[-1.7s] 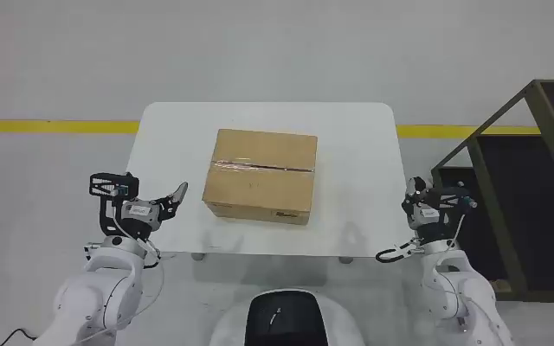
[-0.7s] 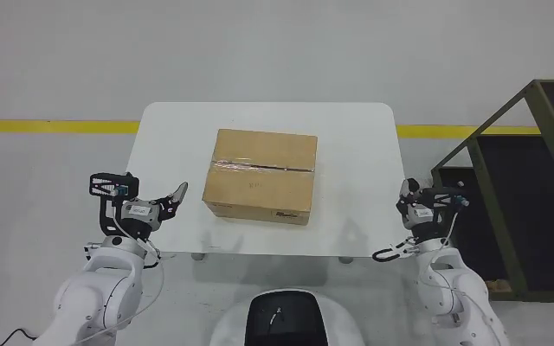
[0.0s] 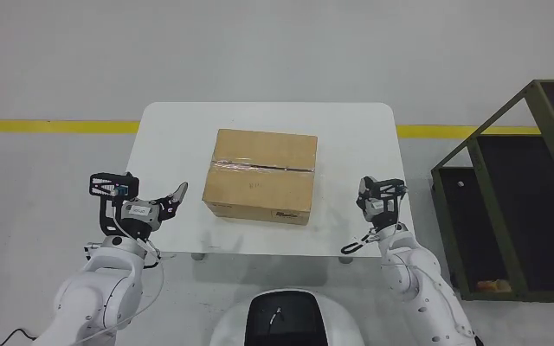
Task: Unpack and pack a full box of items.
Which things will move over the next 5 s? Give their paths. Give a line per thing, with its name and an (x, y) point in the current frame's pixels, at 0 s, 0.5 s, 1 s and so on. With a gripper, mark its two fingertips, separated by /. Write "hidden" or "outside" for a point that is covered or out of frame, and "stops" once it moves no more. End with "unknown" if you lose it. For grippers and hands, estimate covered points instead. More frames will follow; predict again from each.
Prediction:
robot's left gripper: (128, 176)/(191, 186) (128, 176)/(191, 186) (128, 176)/(191, 186) (128, 176)/(191, 186) (160, 166)/(221, 188) (218, 164)/(272, 202) (218, 168)/(272, 200) (284, 161)/(326, 207) (296, 158)/(336, 204) (311, 161)/(349, 210) (326, 153)/(346, 202)
robot's right gripper: (360, 179)/(360, 179) (352, 187)/(352, 187) (318, 178)/(319, 178) (302, 177)/(302, 177) (347, 177)/(348, 177) (374, 185)/(375, 185) (375, 187)/(376, 187) (383, 190)/(383, 190) (384, 190)/(385, 190) (406, 194)/(406, 194) (422, 200)/(422, 201)

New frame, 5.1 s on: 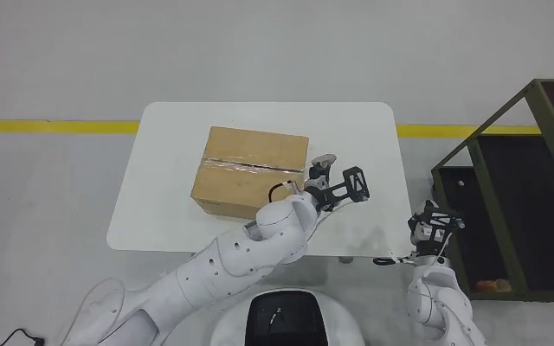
brown cardboard box: (252, 176) (252, 176) (252, 176) (252, 176) (252, 176) (261, 178) (280, 183) (284, 184) (284, 184) (284, 184) (277, 184)
clear packing tape strip: (254, 167) (254, 167) (254, 167) (254, 167) (255, 163) (260, 165) (266, 167) hidden (235, 159) (214, 159) (201, 155)
robot's left gripper: (326, 152)/(342, 201) (316, 156)/(326, 198) (307, 156)/(315, 191) (307, 161)/(311, 179) (309, 167)/(309, 168) (312, 159)/(312, 160) (320, 150)/(321, 150) (283, 132)/(284, 132) (221, 121)/(221, 122) (167, 127)/(168, 127) (151, 130)/(151, 130)
robot's right gripper: (422, 201)/(423, 201) (419, 199)/(419, 199) (420, 198)/(420, 198) (419, 196)/(420, 196) (416, 196)/(417, 196) (412, 194)/(413, 194) (410, 192)/(411, 192) (405, 190)/(406, 190) (397, 189)/(397, 189) (391, 187)/(392, 187) (391, 184)/(391, 184)

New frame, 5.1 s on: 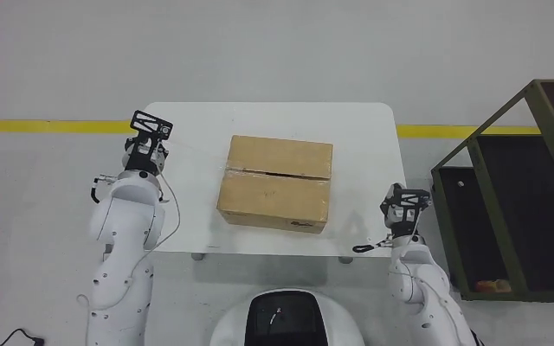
clear packing tape strip: (198, 154) (202, 151) (191, 146) (176, 141) (162, 137) (149, 148) (137, 176) (157, 193) (174, 202) stops
robot's left gripper: (154, 129)/(154, 130) (163, 108)/(163, 108) (155, 106)/(156, 106) (131, 110)/(132, 110) (118, 108)/(118, 108) (105, 118)/(106, 118) (54, 130)/(119, 139) (127, 114)/(193, 141) (293, 140)/(327, 191) (300, 140)/(319, 189) (287, 139)/(299, 186)
robot's right gripper: (390, 184)/(390, 184) (381, 184)/(382, 184) (333, 176)/(333, 176) (321, 179)/(321, 178) (324, 176)/(324, 176) (327, 176)/(327, 176) (326, 175)/(326, 175) (350, 166)/(350, 166) (396, 176)/(396, 176) (399, 184)/(400, 184) (400, 185)/(400, 185)

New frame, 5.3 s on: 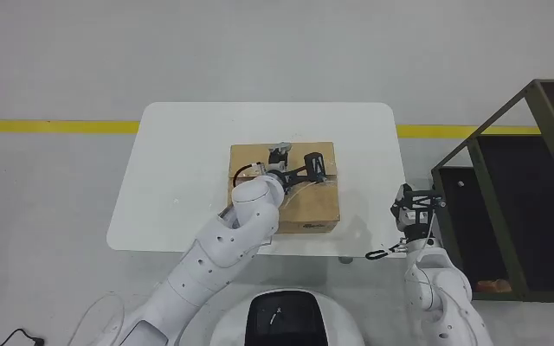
brown cardboard box: (283, 189) (283, 188) (285, 192) (289, 202) (290, 209) (290, 198) (290, 195) stops
robot's left gripper: (282, 140)/(292, 186) (280, 140)/(284, 162) (289, 150)/(289, 151) (293, 160)/(293, 161) (293, 157)/(294, 165) (286, 106)/(296, 155) (290, 104)/(296, 150) (294, 111)/(296, 156) (301, 91)/(308, 139) (278, 93)/(299, 145) (250, 121)/(288, 169)
robot's right gripper: (399, 185)/(400, 185) (399, 186)/(400, 186) (399, 182)/(399, 182) (400, 179)/(400, 179) (392, 178)/(393, 178) (391, 179)/(396, 179) (395, 181)/(395, 181) (395, 182)/(396, 182) (393, 179)/(394, 179) (367, 177)/(367, 176) (344, 184)/(345, 183)

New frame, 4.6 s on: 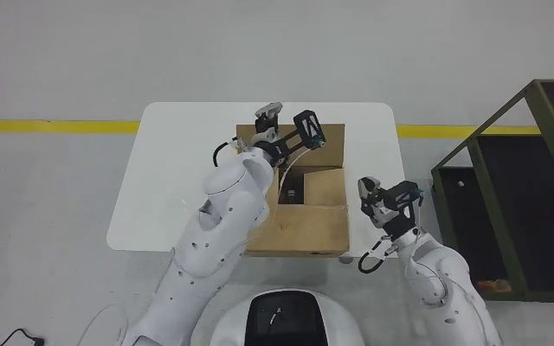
robot's left gripper: (270, 101)/(295, 153) (243, 121)/(284, 168) (233, 122)/(278, 167) (233, 122)/(278, 167) (229, 124)/(275, 167) (229, 124)/(276, 167) (212, 122)/(262, 162) (199, 120)/(252, 158) stops
robot's right gripper: (357, 180)/(357, 180) (344, 184)/(345, 183) (344, 184)/(345, 183) (343, 184)/(344, 184) (350, 188)/(350, 187) (348, 190)/(348, 190) (337, 198)/(337, 197) (339, 194)/(339, 194) (333, 198)/(333, 198) stops

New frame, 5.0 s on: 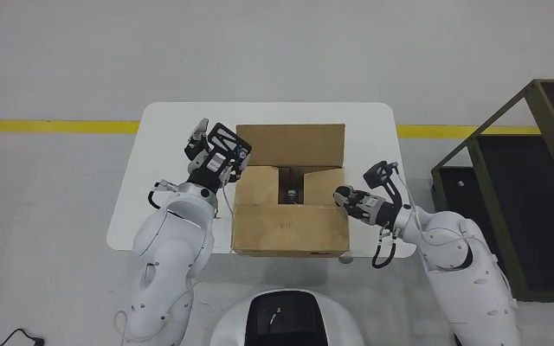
robot's right gripper: (331, 195)/(332, 195) (333, 195)/(333, 195) (332, 195)/(332, 194) (333, 196)/(338, 192) (333, 207)/(344, 199) (337, 207)/(349, 200) (334, 211)/(342, 205) (337, 207)/(337, 207) (338, 207)/(338, 206) (335, 222)/(340, 216) (333, 216)/(333, 216)

